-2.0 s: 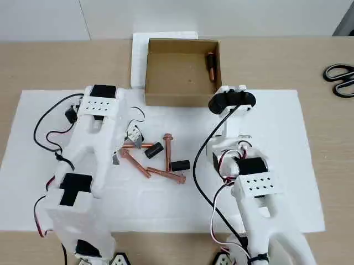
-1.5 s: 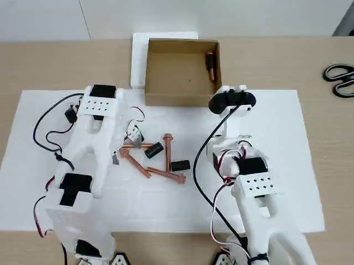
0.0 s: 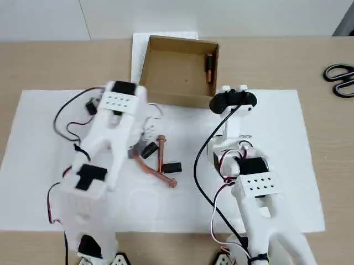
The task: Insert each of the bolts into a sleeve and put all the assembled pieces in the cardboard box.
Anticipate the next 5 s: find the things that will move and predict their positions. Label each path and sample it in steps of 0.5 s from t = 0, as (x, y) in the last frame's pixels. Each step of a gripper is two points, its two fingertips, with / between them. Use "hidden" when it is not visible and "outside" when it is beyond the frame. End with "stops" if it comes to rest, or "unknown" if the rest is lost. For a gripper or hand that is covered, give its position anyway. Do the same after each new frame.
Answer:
copper bolt: (142, 161) (150, 118) (131, 89) (142, 90) (156, 92) (176, 100) (189, 108) (194, 108) (198, 111) (201, 117) (202, 122)
black sleeve: hidden hidden hidden hidden (192, 122) (202, 125) (201, 129) (203, 127) (204, 126) (201, 128) (201, 128)
left gripper: (132, 158)/(139, 152) (144, 113)/(151, 109) (127, 89)/(137, 87) (134, 88)/(146, 83) (147, 88)/(160, 83) (167, 93)/(182, 92) (181, 99)/(198, 102) (187, 99)/(204, 102) (192, 102)/(209, 107) (196, 109)/(211, 114) (197, 114)/(211, 120)
right gripper: (217, 135)/(228, 133) (198, 133)/(209, 129) (188, 118)/(199, 113) (180, 118)/(192, 112) (183, 118)/(197, 111) (193, 121)/(208, 114) (192, 124)/(206, 117) stops

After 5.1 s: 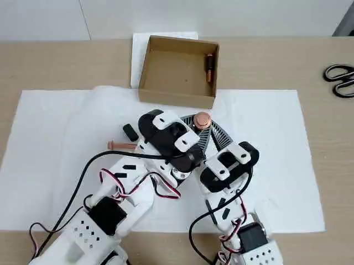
copper bolt: (202, 124) (203, 125) (202, 129) (229, 137) hidden (214, 62) (206, 53) hidden hidden hidden (201, 65)
black sleeve: (201, 128) (202, 128) (201, 131) hidden hidden hidden hidden hidden hidden hidden (201, 65)
left gripper: (197, 115)/(211, 121) (194, 121)/(221, 144) (157, 76)/(183, 88) (121, 99)/(128, 101) (106, 108)/(110, 108) (91, 108)/(95, 108) (84, 108)/(88, 108) (85, 108)/(89, 108) (88, 111)/(92, 111) stops
right gripper: (193, 124)/(207, 116) (193, 124)/(207, 117) (192, 123)/(207, 116) (222, 134)/(235, 131) (233, 102)/(245, 99) (208, 65)/(219, 62) (199, 58)/(210, 56) (195, 66)/(205, 64) (195, 67)/(207, 64) (197, 74)/(208, 69) (199, 80)/(210, 73)

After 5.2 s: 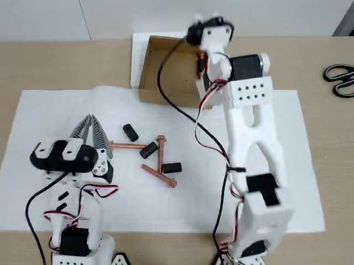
copper bolt: (159, 176) (159, 176) (159, 176) (159, 176) (159, 176) (158, 178) (155, 182) stops
left gripper: (89, 114)/(93, 114) (96, 130)/(100, 130) (98, 140)/(102, 140) (97, 140)/(102, 140) (97, 139)/(102, 139) (97, 139)/(102, 139) (98, 140)/(102, 140) (98, 140)/(102, 140) (97, 140)/(101, 140) (101, 140)/(106, 140) (107, 139)/(112, 140)
right gripper: (200, 83)/(210, 75) (192, 129)/(201, 119) (180, 160)/(188, 149) (172, 176)/(173, 159) (170, 179)/(171, 160) (169, 178)/(170, 162) (170, 171)/(171, 160) (184, 152)/(185, 142) (196, 119)/(204, 111) (203, 122)/(213, 115) (209, 134)/(220, 128)

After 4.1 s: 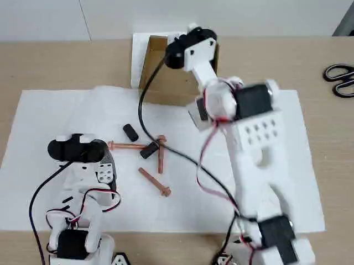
black sleeve: hidden hidden hidden hidden hidden (263, 135) (287, 138) (308, 145) (311, 147) stops
left gripper: (97, 140)/(101, 140) (102, 139)/(107, 140) (108, 139)/(113, 139) (113, 138)/(118, 139) (128, 153)/(131, 156) (144, 167)/(143, 172) (146, 170)/(140, 181) (147, 168)/(136, 188) (153, 169)/(143, 191) (160, 170)/(153, 193) (161, 170)/(154, 191)
right gripper: (198, 112)/(207, 105) (204, 124)/(214, 118) (210, 137)/(221, 131) (216, 149)/(228, 144) (234, 141)/(247, 138) (251, 133)/(266, 132) (280, 133)/(293, 137) (301, 139)/(314, 146) (305, 141)/(318, 147) (305, 141)/(318, 147) (303, 143)/(316, 150)

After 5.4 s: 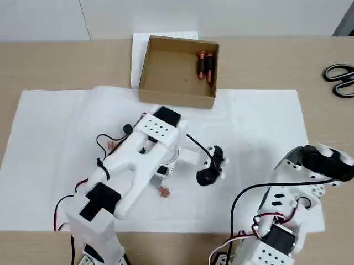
copper bolt: (154, 183) (149, 187) (151, 187) (157, 180) hidden (145, 96) (152, 95) (162, 94) (172, 93) (178, 96) (183, 102)
black sleeve: (308, 152) (308, 152) (308, 152) (297, 149) (259, 133) (225, 125) (205, 127) (197, 130) (190, 132) stops
left gripper: (159, 169)/(152, 188) (155, 183)/(150, 194) (159, 185)/(155, 193) (165, 179)/(162, 186) (158, 151)/(158, 159) (143, 112)/(151, 116) (145, 92)/(158, 92) (155, 89)/(170, 89) (166, 87)/(181, 86) (172, 90)/(188, 89) (177, 96)/(193, 96)
right gripper: (301, 146)/(314, 152) (301, 146)/(314, 152) (301, 146)/(314, 152) (290, 144)/(304, 149) (252, 129)/(266, 129) (216, 122)/(231, 118) (196, 124)/(210, 118) (188, 128)/(202, 121) (181, 132)/(195, 123) stops

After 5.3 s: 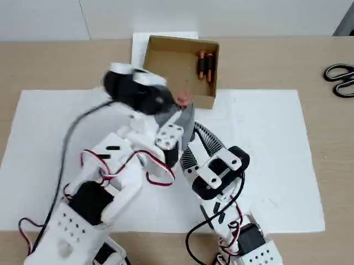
copper bolt: (184, 108) (182, 121) (189, 131) (197, 138) hidden hidden hidden hidden (188, 63) stops
black sleeve: (189, 133) (188, 134) (188, 134) (197, 141) hidden hidden hidden hidden (190, 65) stops
left gripper: (179, 102)/(193, 102) (176, 113)/(191, 116) (175, 117)/(202, 138) (117, 98)/(125, 102) (101, 98)/(105, 99) (95, 103)/(99, 104) (89, 109)/(94, 109) (88, 110)/(92, 110) (88, 110)/(92, 110) (71, 115)/(76, 115) (44, 123)/(48, 123)
right gripper: (180, 131)/(195, 121) (180, 131)/(194, 122) (181, 131)/(196, 121) (190, 137)/(204, 130) (189, 119)/(202, 114) (187, 95)/(199, 91) (184, 72)/(195, 68) (183, 68)/(200, 60) (189, 65)/(206, 58) (178, 80)/(194, 73) (153, 110)/(170, 101)

